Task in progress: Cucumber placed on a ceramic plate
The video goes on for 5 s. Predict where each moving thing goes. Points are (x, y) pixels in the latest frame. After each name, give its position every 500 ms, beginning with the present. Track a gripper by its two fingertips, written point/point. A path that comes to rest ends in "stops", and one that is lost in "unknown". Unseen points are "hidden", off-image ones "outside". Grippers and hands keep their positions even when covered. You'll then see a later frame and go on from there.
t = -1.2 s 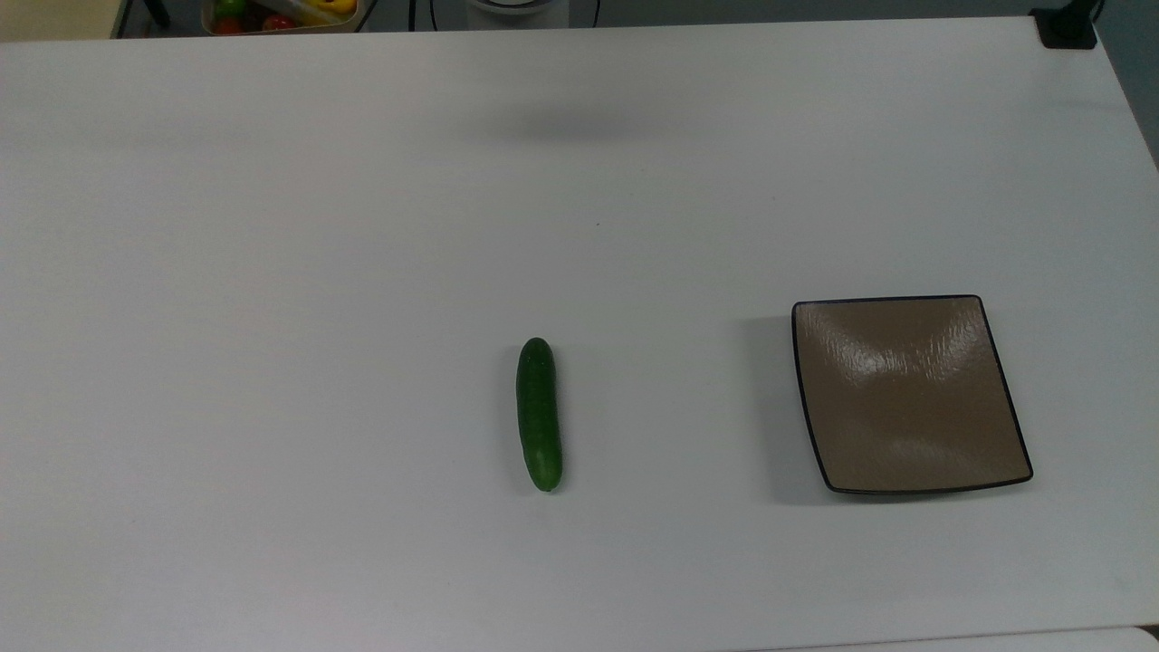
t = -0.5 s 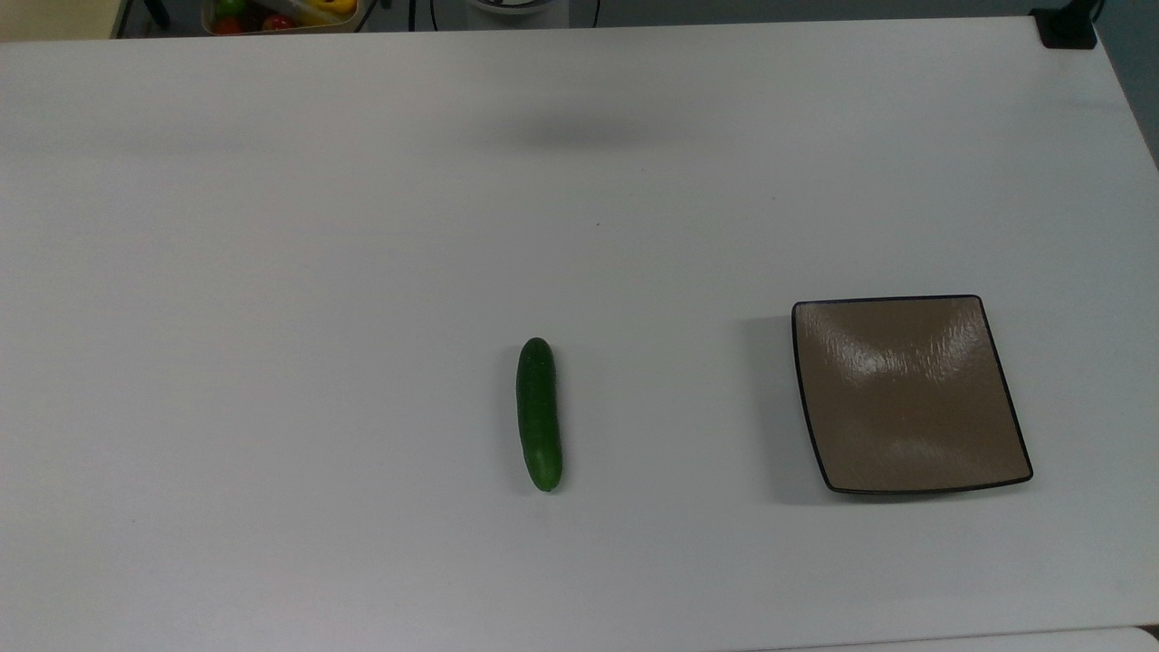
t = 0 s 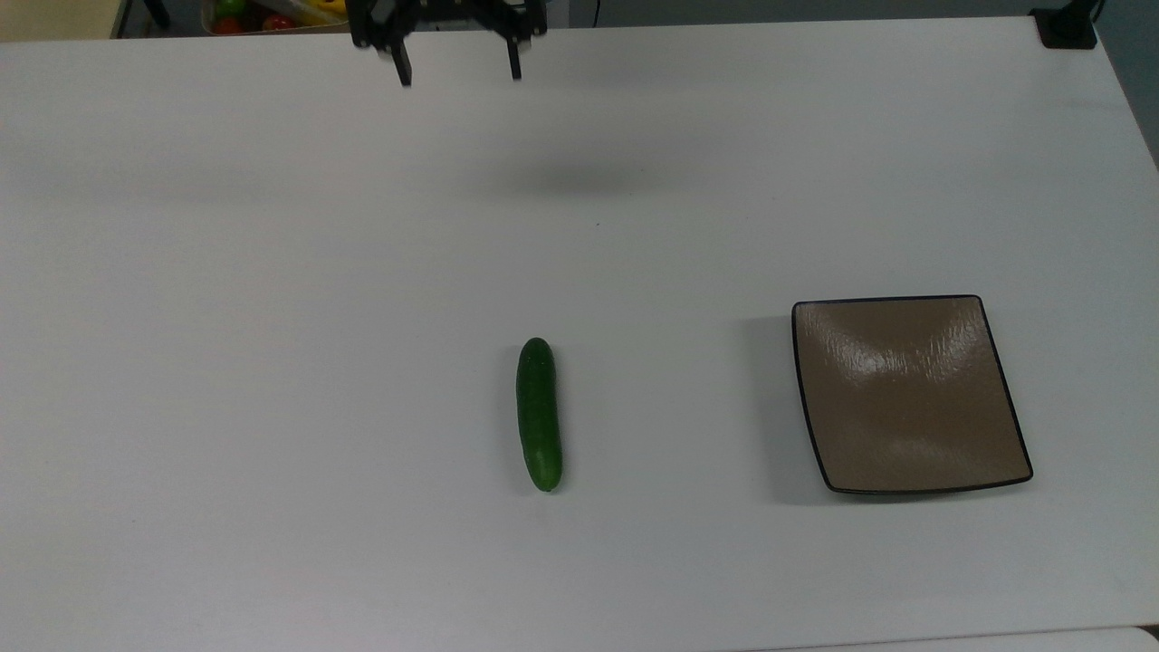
green cucumber: (538, 413) (538, 413) (538, 413) (538, 413) (538, 413) (538, 413) (534, 414) (531, 403) (564, 354) (687, 293) (800, 290)
gripper: (411, 84)/(512, 77) (423, 191)/(518, 185) (453, 287)/(543, 281) (477, 354)/(563, 347) (491, 388)/(575, 383) (491, 400)/(573, 397) (508, 408)/(555, 405) (513, 411)/(552, 409) (520, 348)/(565, 347) (649, 283)/(695, 278) (782, 282)/(826, 276)

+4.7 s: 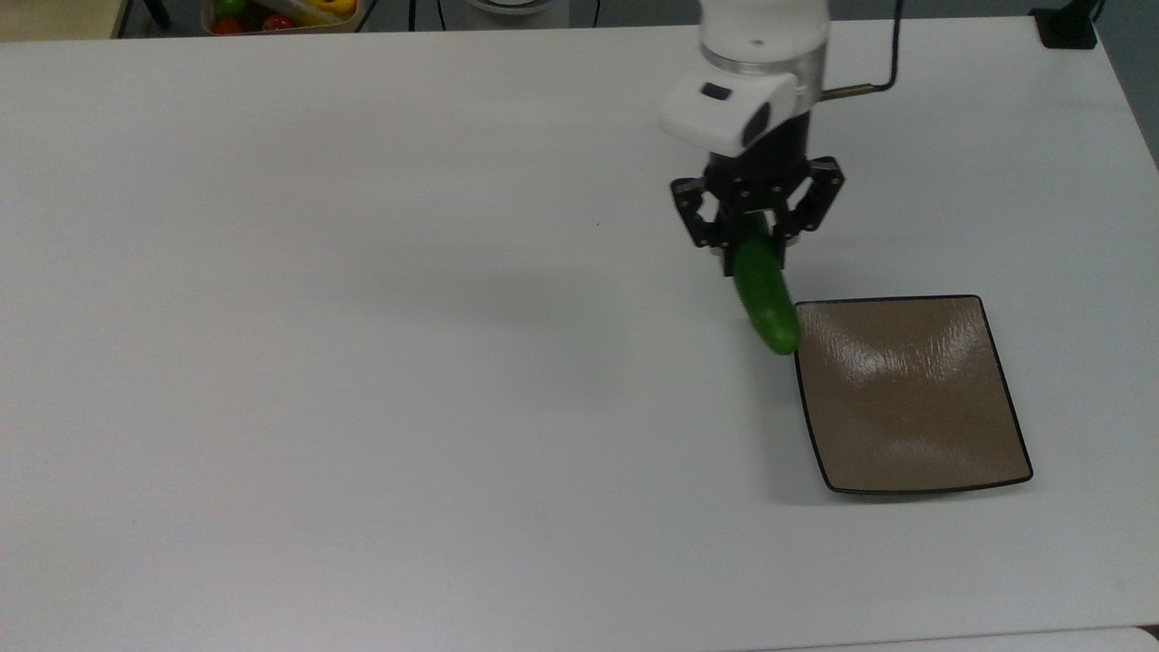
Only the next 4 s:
green cucumber: (757, 275) (833, 302) (873, 331) (887, 359) (897, 385) (884, 392) (882, 392) (893, 390) (878, 393)
gripper: (723, 270)/(768, 264) (812, 299)/(855, 292) (852, 326)/(894, 320) (865, 357)/(906, 349) (850, 365)/(920, 353) (830, 347)/(926, 332) (677, 231)/(787, 234) (543, 60)/(646, 79) outside/(563, 12)

